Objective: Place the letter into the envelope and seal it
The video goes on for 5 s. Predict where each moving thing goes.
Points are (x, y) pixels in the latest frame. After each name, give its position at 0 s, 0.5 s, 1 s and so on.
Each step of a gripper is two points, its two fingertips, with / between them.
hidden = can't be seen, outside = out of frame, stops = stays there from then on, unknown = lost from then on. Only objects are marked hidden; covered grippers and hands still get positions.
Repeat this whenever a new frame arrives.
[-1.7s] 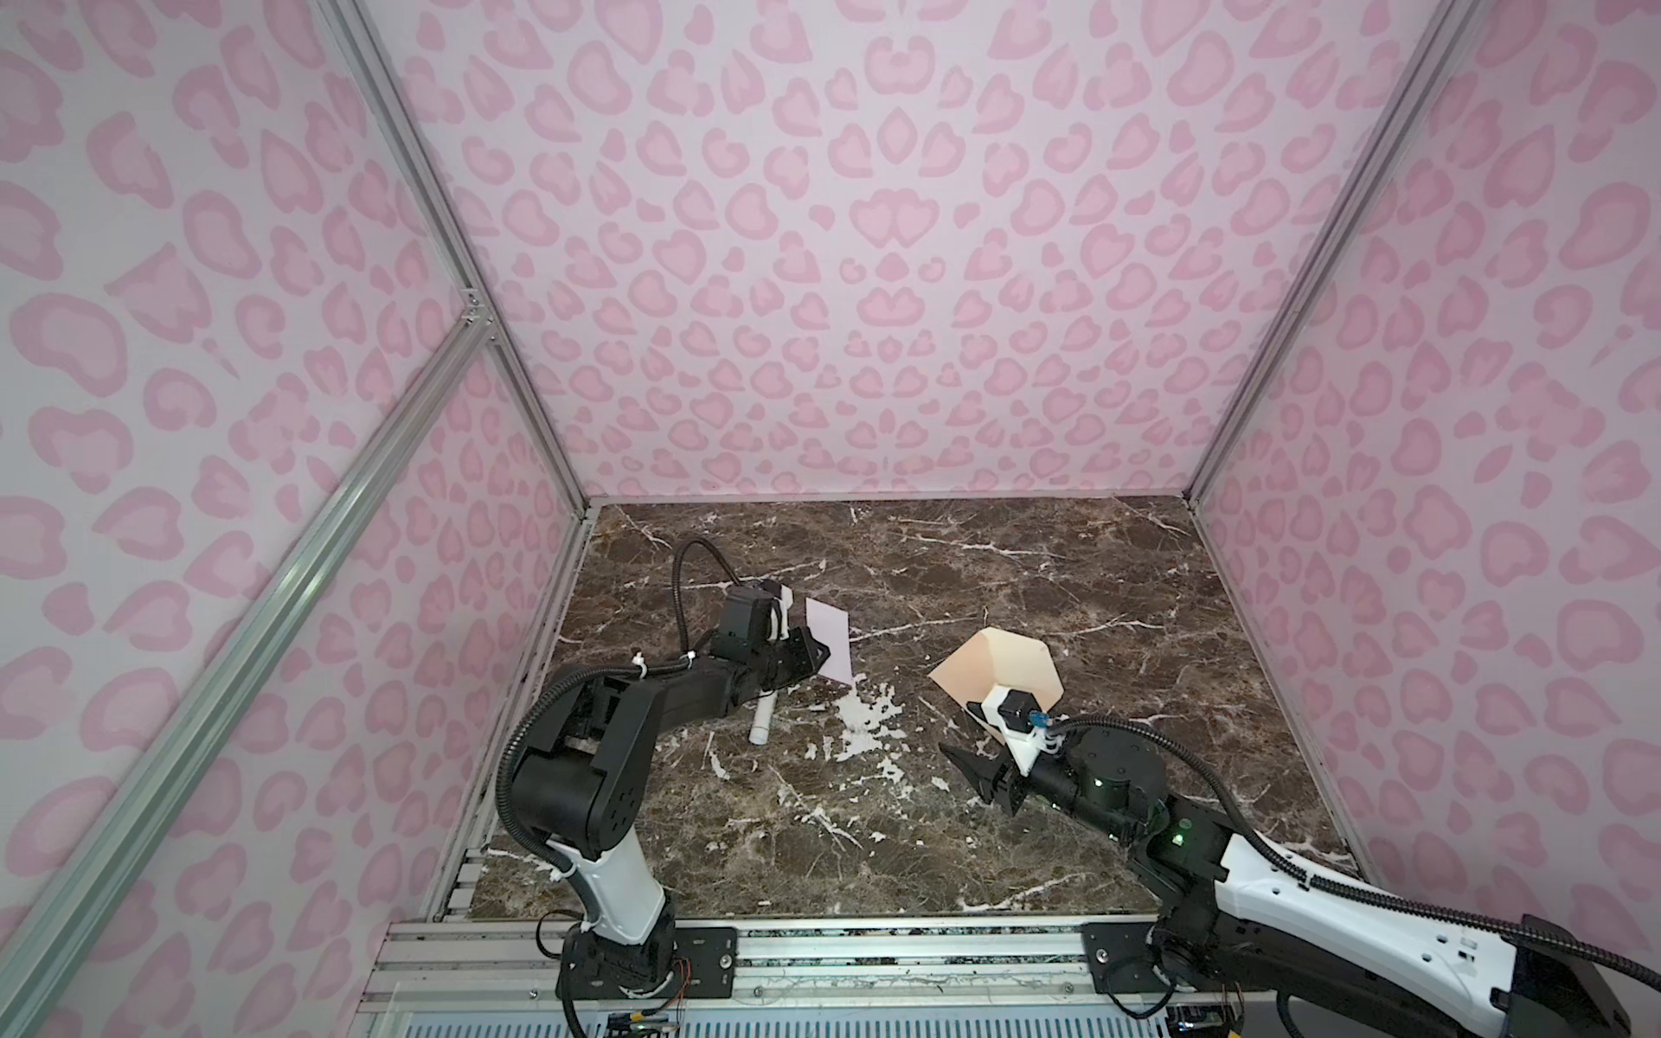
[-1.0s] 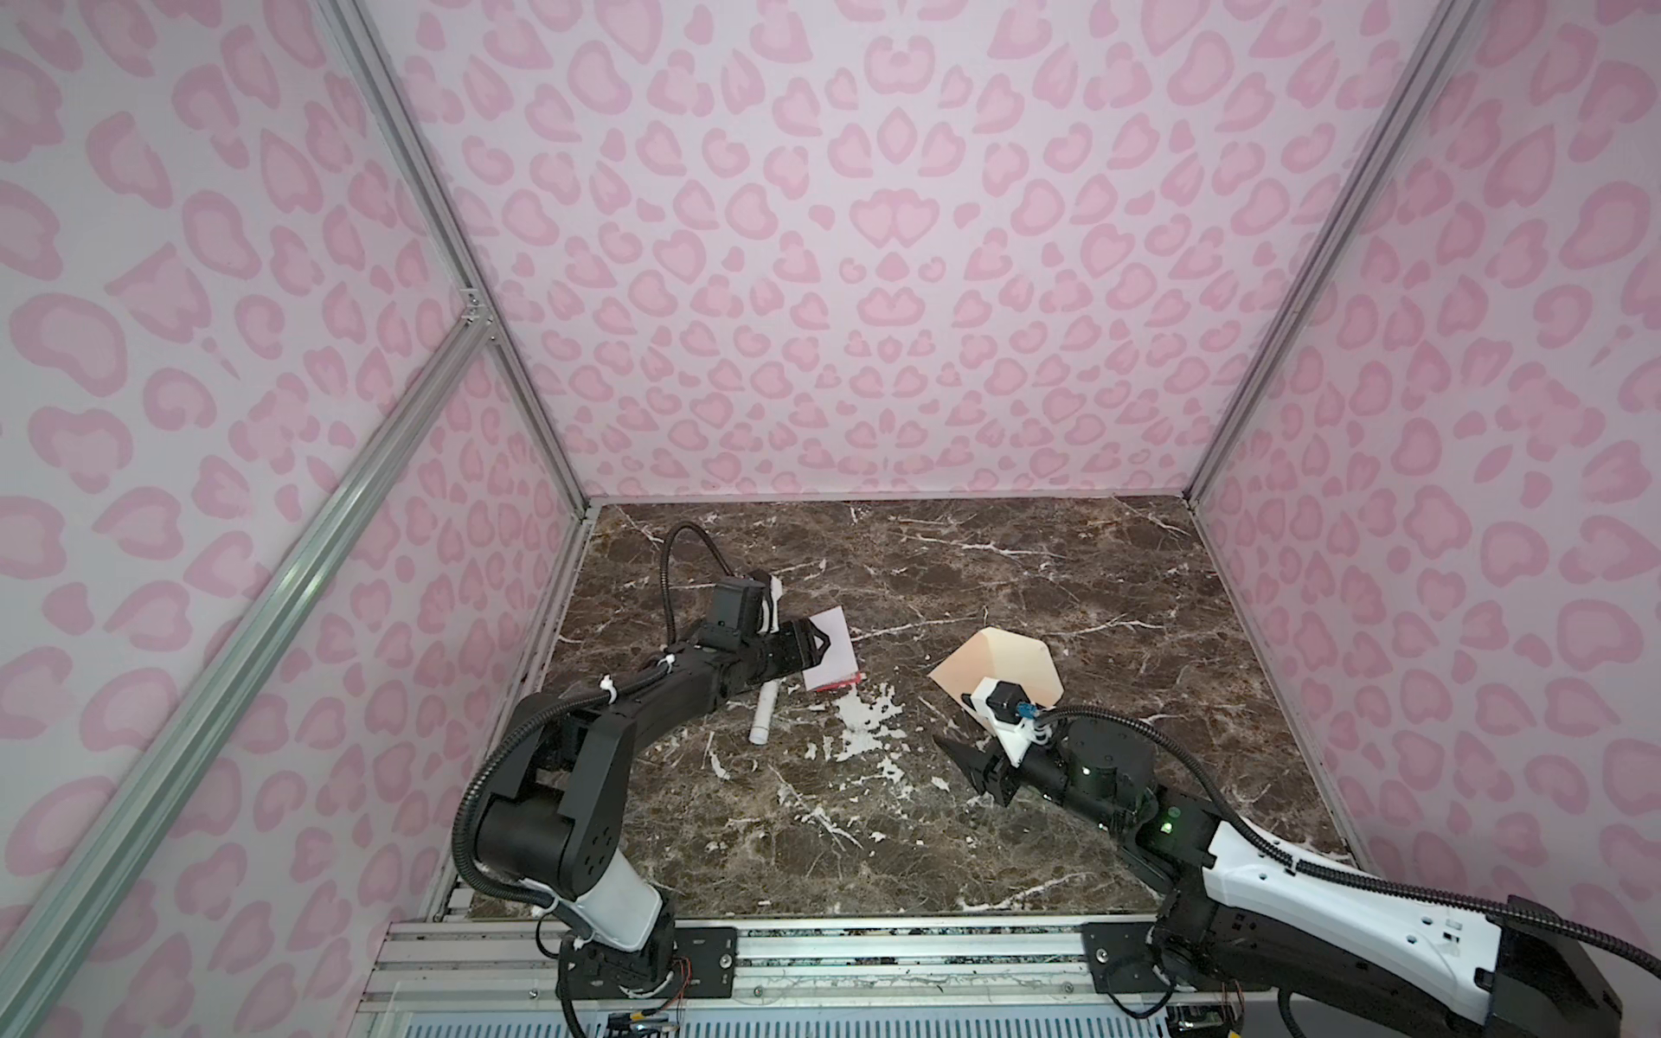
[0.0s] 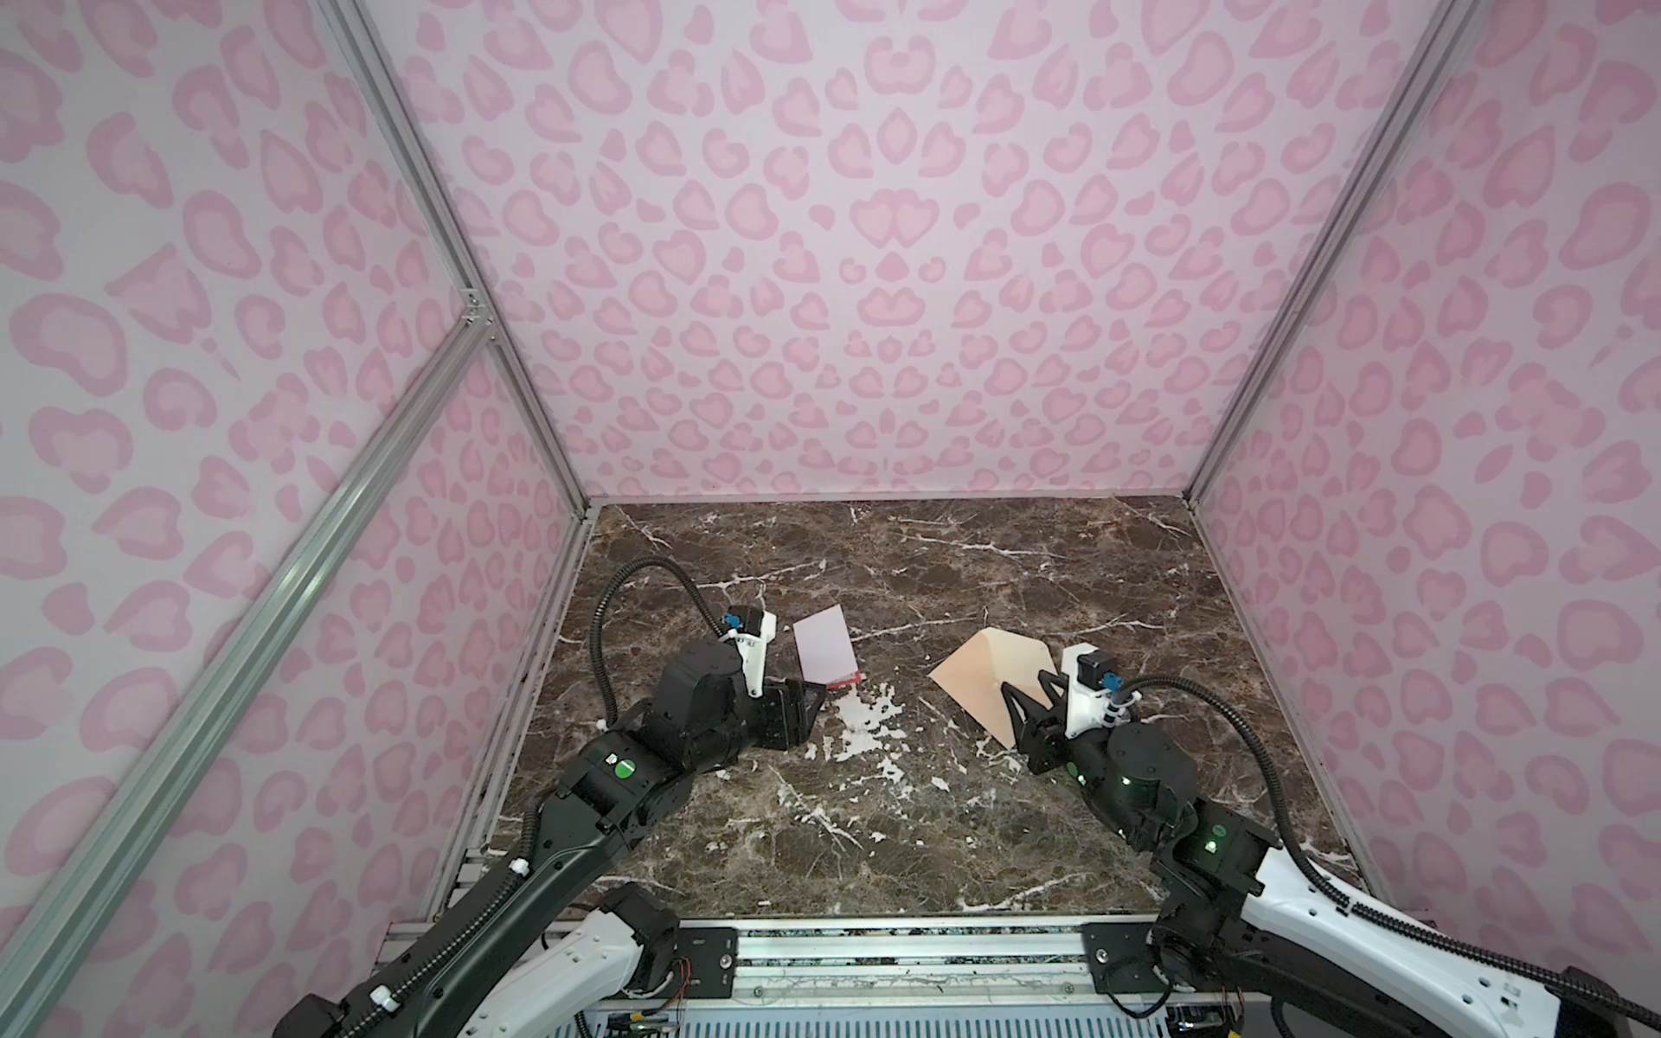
peach envelope: (997, 682) (997, 682) (997, 682) (997, 682) (996, 684) (993, 687) (990, 691) (982, 702) (965, 724) (949, 746) (936, 766)
robot's left gripper: (786, 687)/(825, 689) (821, 715)/(859, 721) (847, 718)/(885, 727) (865, 708)/(903, 719) (870, 705)/(907, 716) (867, 706)/(904, 716) (865, 707)/(901, 717) (852, 701)/(889, 712) (835, 699)/(873, 712) (826, 705)/(864, 718) (819, 708)/(857, 722)
robot's right gripper: (1006, 685)/(1040, 675) (1056, 671)/(1085, 686) (1058, 679)/(1087, 701) (1052, 674)/(1073, 691) (1053, 681)/(1071, 696) (1054, 683)/(1063, 690) (1057, 684)/(1058, 685) (1045, 715)/(1046, 716) (1046, 752)/(1047, 753) (1015, 769)/(1015, 770) (978, 780)/(990, 793)

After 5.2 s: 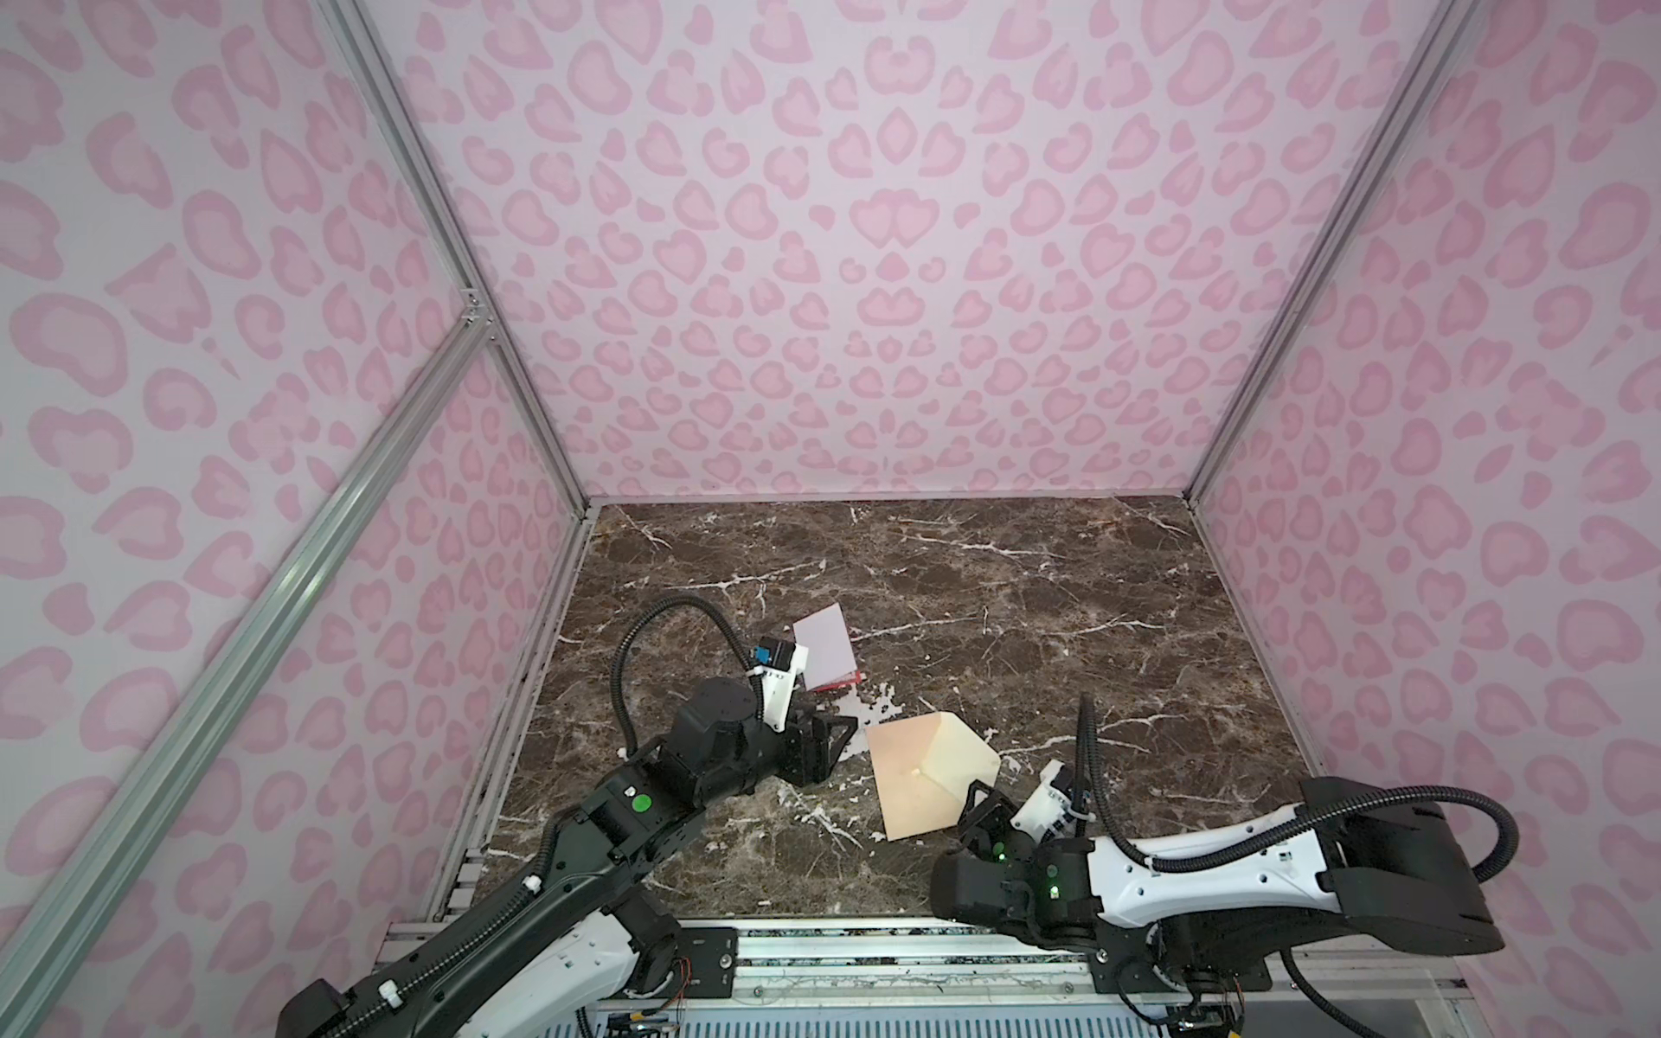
white and red folded letter: (828, 649) (828, 649) (828, 649) (828, 649) (828, 649) (828, 649) (828, 649) (828, 649) (842, 643) (869, 620) (882, 619)
robot's left gripper: (817, 708)/(856, 722) (809, 709)/(848, 722) (791, 705)/(830, 711) (783, 689)/(832, 690) (770, 662)/(815, 657) (772, 656)/(812, 650) (776, 659)/(813, 652) (771, 659)/(808, 651) (776, 668)/(812, 660) (806, 648)/(829, 641) (839, 635)/(857, 630)
robot's right gripper: (976, 784)/(996, 802) (984, 777)/(1010, 796) (983, 741)/(1008, 761) (948, 696)/(978, 710) (878, 643)/(908, 648) (851, 642)/(879, 646) (842, 657)/(863, 659) (840, 652)/(844, 653) (851, 642)/(852, 642) (882, 620)/(882, 620) (901, 629)/(902, 630)

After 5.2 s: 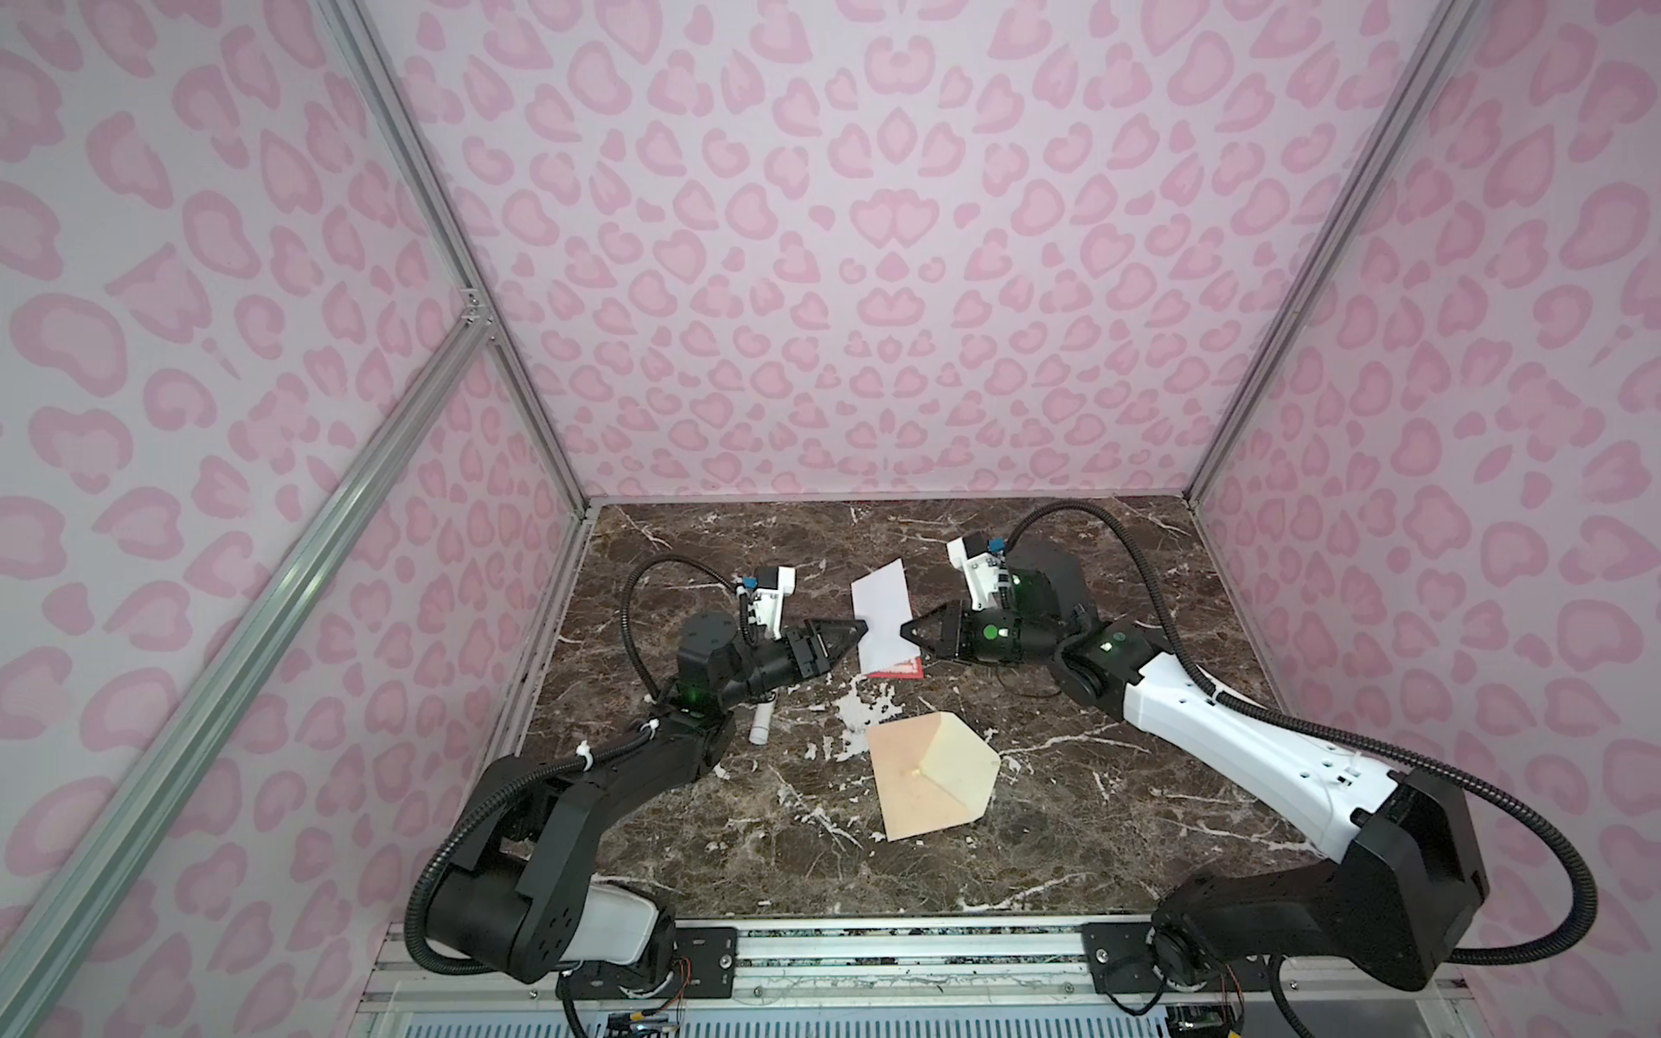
white and red folded letter: (885, 620) (889, 626) (888, 626) (889, 627) (895, 635) (908, 645) (908, 646) (908, 646) (934, 653) (969, 662) (991, 702)
robot's left gripper: (850, 634)/(866, 628) (870, 623)/(879, 617) (876, 617)/(880, 614) (878, 614)/(878, 614) (884, 620)/(884, 620) (895, 629)/(895, 629) (897, 628)/(897, 628) (898, 628)/(898, 628) (893, 630)/(897, 630) (857, 642)/(882, 647) (857, 700)/(887, 701)
robot's right gripper: (902, 630)/(903, 630) (906, 635)/(906, 635) (913, 638)/(914, 638) (914, 643)/(927, 648) (920, 651)/(939, 653) (915, 650)/(926, 647) (909, 655)/(915, 654) (910, 655)/(912, 655) (914, 657)/(914, 657) (961, 667)/(962, 667) (995, 716)/(996, 716)

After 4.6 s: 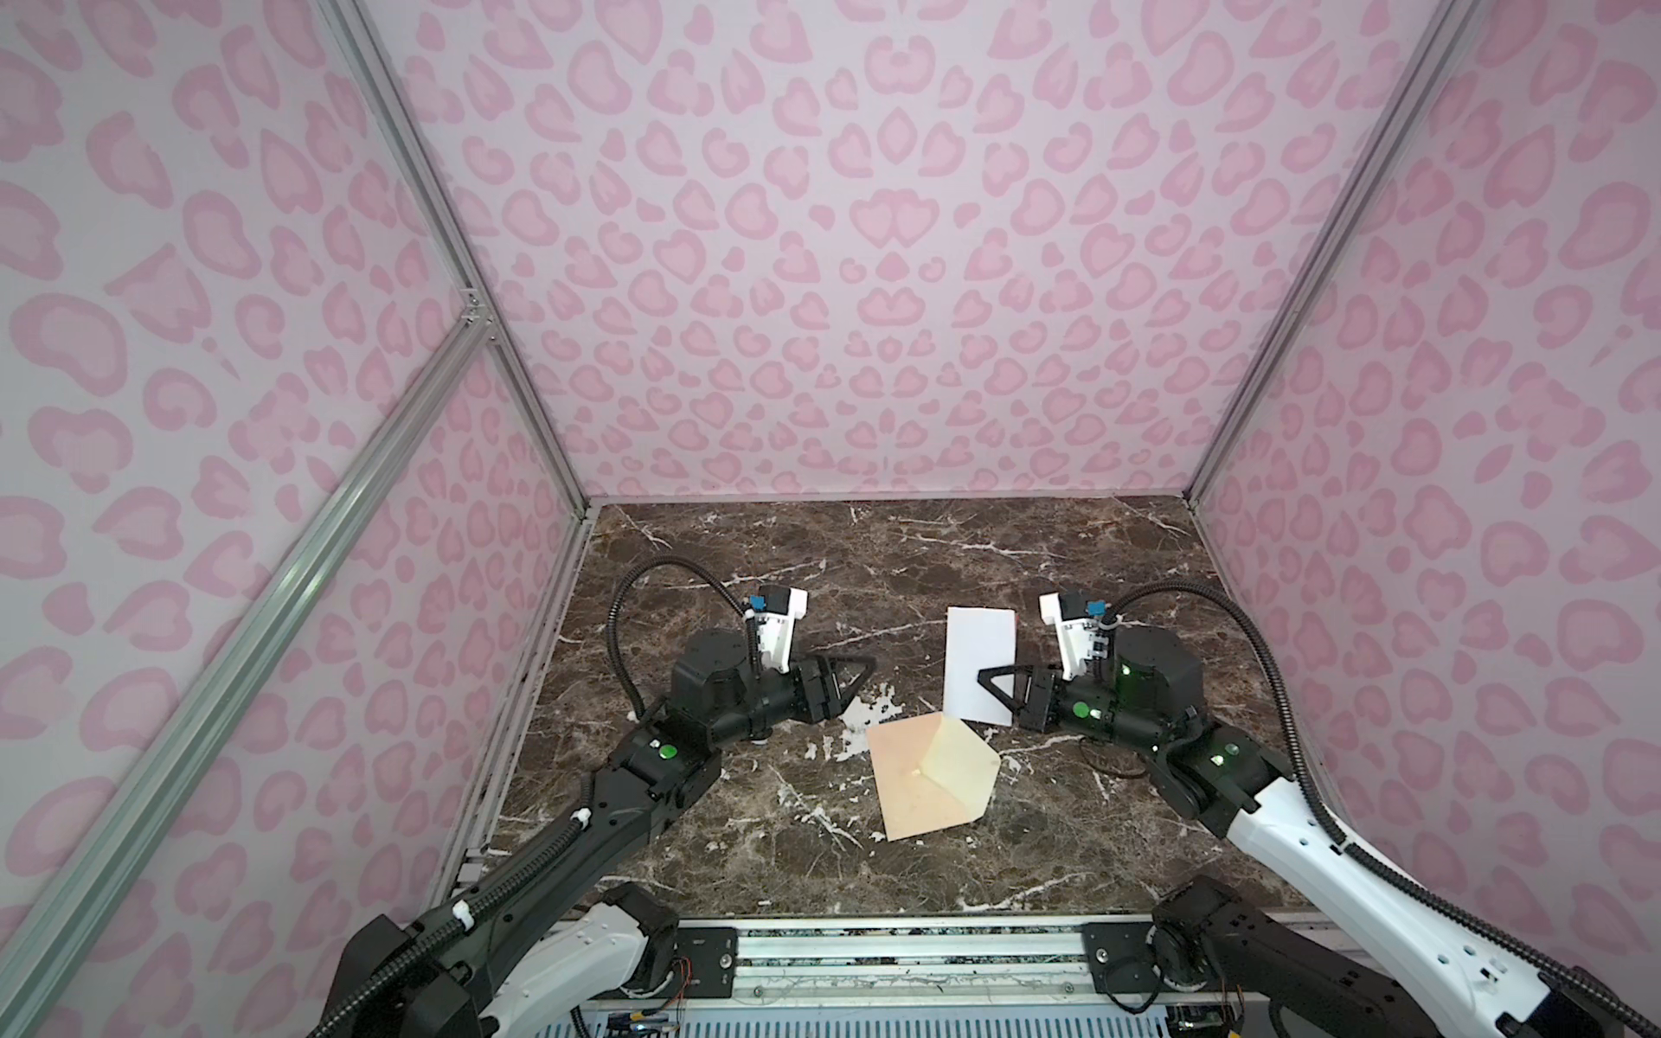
white and red folded letter: (978, 664) (995, 715) (994, 742) (984, 751) (986, 756) (986, 758) (983, 760) (980, 761) (977, 764) stops
robot's left gripper: (847, 662)/(875, 665) (860, 713)/(891, 714) (865, 752)/(897, 748) (868, 761)/(900, 754) (867, 770)/(898, 761) (866, 775)/(898, 767) (872, 778)/(902, 770) (877, 773)/(905, 766) stops
robot's right gripper: (979, 676)/(980, 676) (998, 729)/(999, 729) (997, 756)/(998, 756) (985, 761)/(986, 761) (987, 764)/(988, 765) (986, 768)/(987, 768) (985, 770)/(986, 770) (980, 768)/(981, 768) stops

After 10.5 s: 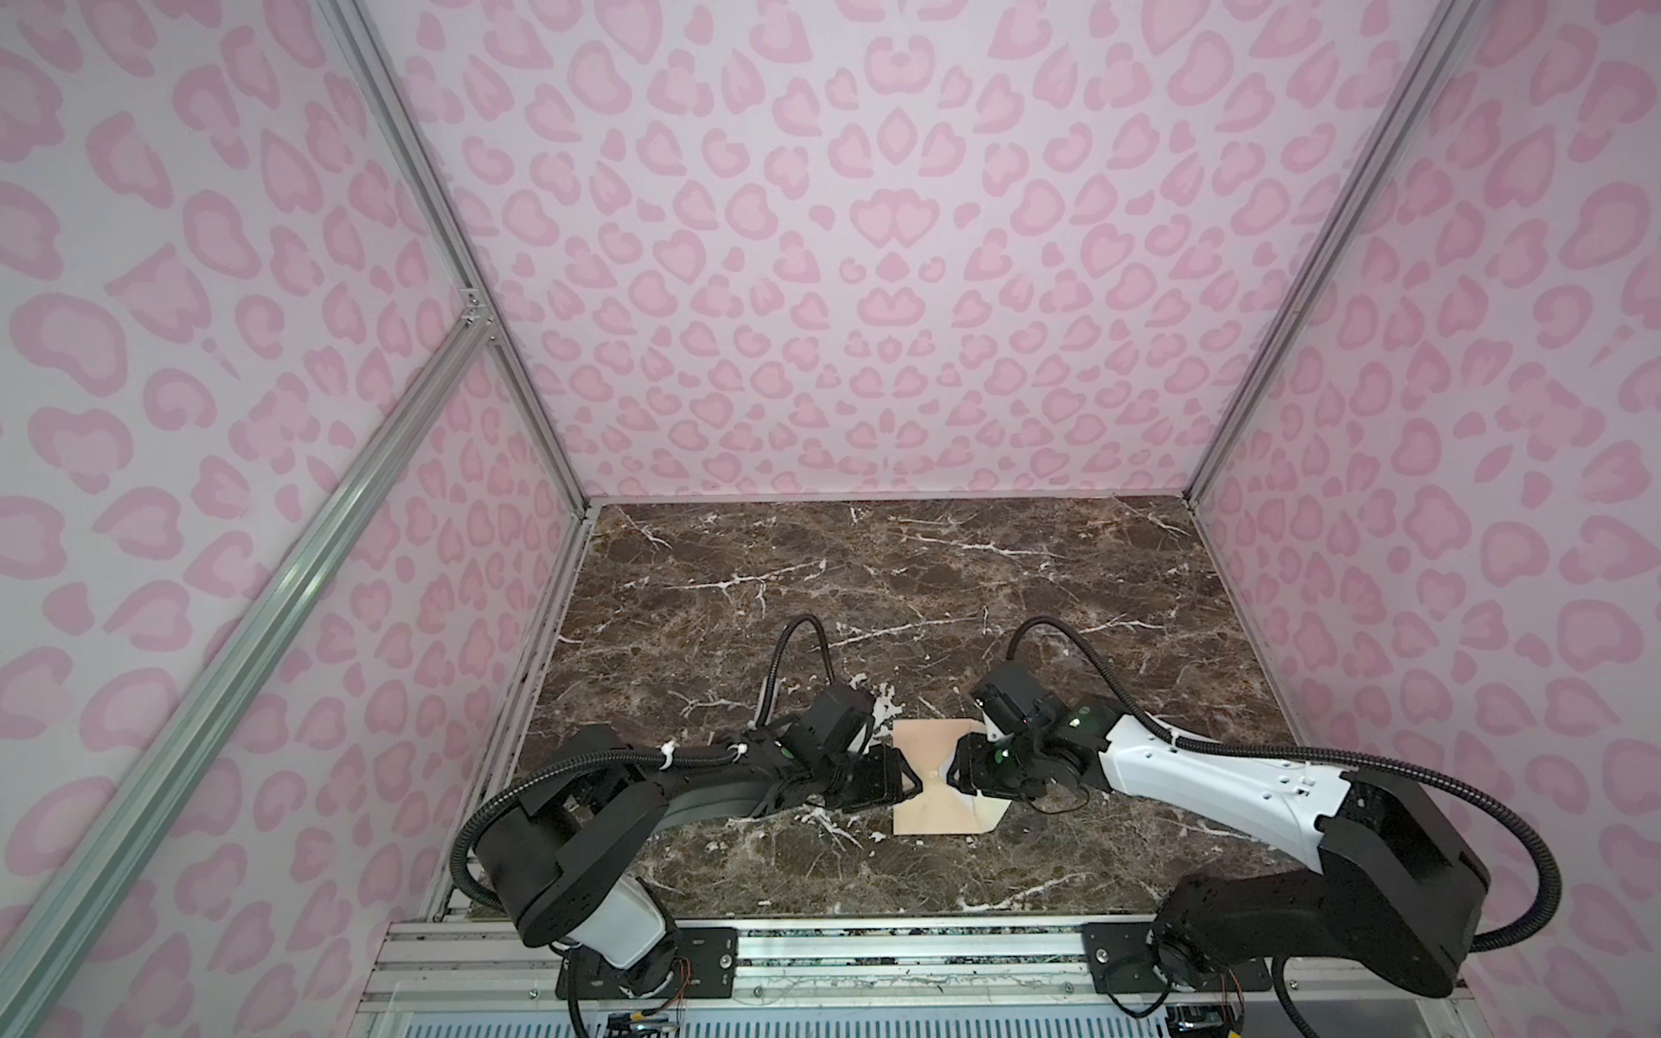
robot's left gripper: (892, 794)/(921, 787) (886, 781)/(916, 774) (894, 779)/(922, 773) (897, 779)/(924, 773) (885, 767)/(915, 760) (823, 722)/(857, 716) (749, 712)/(793, 706) (749, 703)/(785, 702) stops
robot's right gripper: (949, 779)/(982, 784) (950, 771)/(982, 776) (938, 768)/(964, 773) (928, 767)/(956, 772) (936, 756)/(968, 760) (957, 751)/(988, 755) (913, 766)/(938, 753) (878, 814)/(897, 787) stops

